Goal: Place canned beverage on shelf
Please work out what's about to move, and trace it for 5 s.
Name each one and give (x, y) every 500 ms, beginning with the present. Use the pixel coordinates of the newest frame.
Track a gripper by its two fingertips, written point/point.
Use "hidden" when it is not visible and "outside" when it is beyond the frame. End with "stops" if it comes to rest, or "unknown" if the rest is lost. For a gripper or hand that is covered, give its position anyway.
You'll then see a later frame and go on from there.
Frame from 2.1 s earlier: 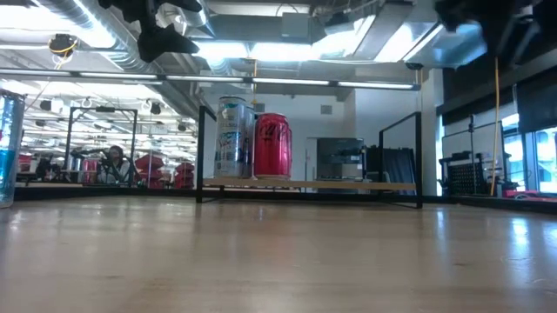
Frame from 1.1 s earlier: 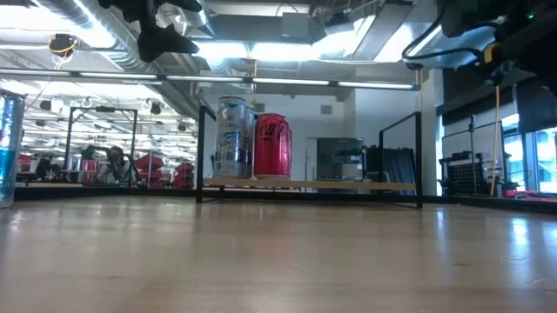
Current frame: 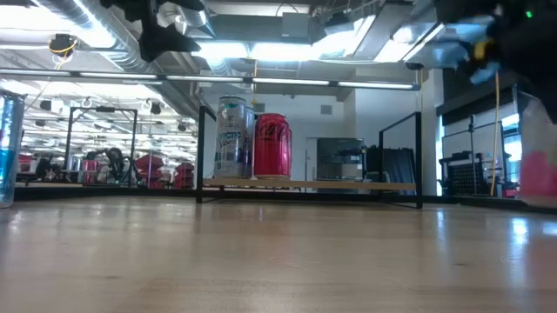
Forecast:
pink and white Spindrift can: (544, 152) (393, 77) (313, 11) (302, 9) (312, 32) (319, 81) (314, 137) (312, 151) stops
robot's left gripper: (201, 49)/(202, 11) (230, 44)/(231, 6) (267, 15)/outside (270, 26)/(270, 13) (247, 4)/outside outside outside outside outside (214, 13)/outside outside
robot's right gripper: outside (402, 48)/(403, 64) outside/(329, 10) outside outside/(311, 16) (305, 69)/(312, 75) (306, 116)/(314, 119) (304, 132)/(312, 134) (303, 133)/(315, 135) (328, 50)/(337, 65) outside

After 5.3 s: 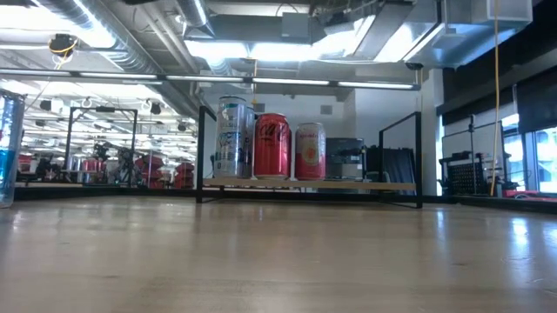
robot's right gripper: outside outside/(436, 17) outside/(439, 28) outside/(432, 28) outside/(431, 27) outside/(428, 25) outside/(423, 23) outside/(415, 21) outside/(414, 20) outside/(416, 21) (452, 4)/(417, 24)

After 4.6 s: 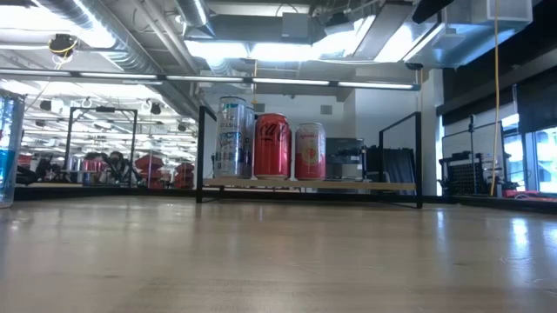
pink and white Spindrift can: hidden hidden (122, 45) (202, 88) (256, 126) (256, 145) (239, 144) (236, 144) stops
robot's left gripper: outside outside (92, 50)/(94, 3) (196, 85)/(207, 53) (238, 128)/(247, 111) (239, 135)/(252, 114) (222, 104)/(226, 70) outside outside outside outside
robot's right gripper: outside/(417, 21) (457, 16)/(421, 29) outside/(444, 20) (507, 8)/(446, 54) (511, 49)/(448, 80) (516, 65)/(448, 93) (507, 58)/(443, 89) (479, 8)/(422, 64) outside/(312, 22) (236, 4)/(261, 63) (219, 88)/(249, 119)

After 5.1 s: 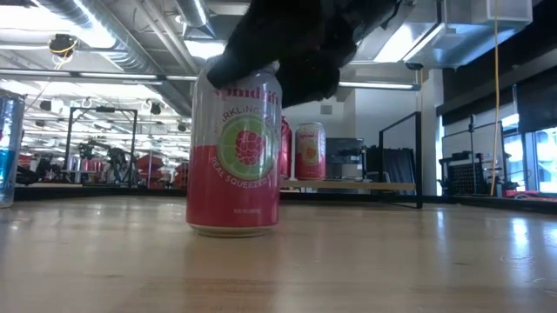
pink and white Spindrift can: (234, 145) (238, 100) (291, 58) (314, 86) (319, 128) (312, 139) (312, 144) (312, 149) stops
robot's left gripper: outside outside outside (13, 3)/outside (49, 26)/outside (66, 37)/outside (57, 37)/outside (58, 37)/outside outside outside (34, 69)/(11, 51)
robot's right gripper: (213, 85)/(243, 115) (222, 43)/(241, 73) (279, 15)/(289, 38) (302, 59)/(311, 72) (309, 109)/(319, 115) (302, 117)/(312, 124) (300, 126)/(313, 133) (300, 106)/(314, 114) outside/(317, 20) outside outside

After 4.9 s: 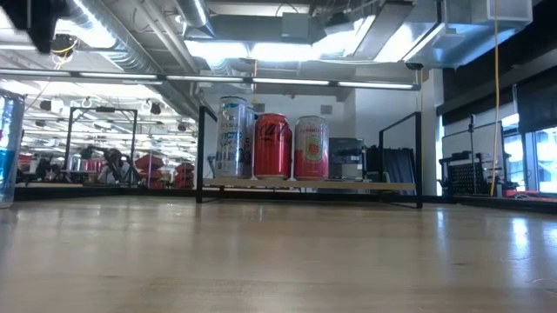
blue and silver Red Bull can: (4, 148) (2, 148) (0, 148) (41, 76) (116, 16) (155, 0) (154, 26) (151, 70) (147, 113) (143, 127) (139, 133)
robot's left gripper: (43, 54)/(21, 32) (11, 100)/outside (1, 121)/outside (35, 73)/(22, 55) outside outside outside (160, 18)/outside (163, 89)/(157, 73) (176, 108)/(168, 89) (195, 57)/(185, 15)
robot's right gripper: outside outside outside outside outside outside outside (315, 43)/(320, 54) (339, 94)/(334, 100) (332, 98)/(328, 106) (327, 94)/(324, 103)

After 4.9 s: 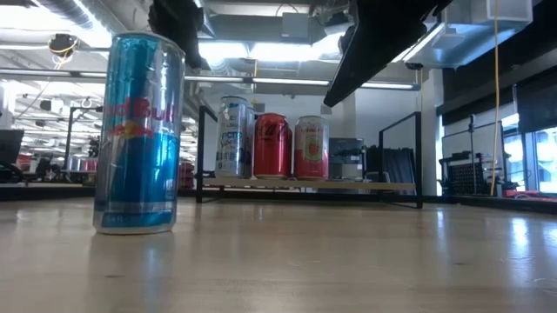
blue and silver Red Bull can: (139, 133) (140, 134) (141, 135) (142, 136) (145, 137) (157, 125) (247, 37) (333, 62) (346, 114) (343, 137) (341, 148)
robot's left gripper: (199, 69)/(191, 29) outside (101, 85)/(72, 36) (125, 104)/(110, 72) (147, 94)/(134, 58) (152, 48)/outside outside (177, 30)/(195, 8) (188, 63)/(210, 50) (190, 67)/(213, 56) (191, 66)/(213, 55)
robot's right gripper: (331, 97)/(327, 105) (257, 6)/(267, 52) (161, 18)/(189, 62) (143, 71)/(175, 103) (126, 85)/(161, 114) (142, 101)/(162, 115) outside/(235, 9) (334, 40)/(339, 46) (340, 101)/(347, 105) (331, 130)/(339, 133) (330, 139)/(337, 142)

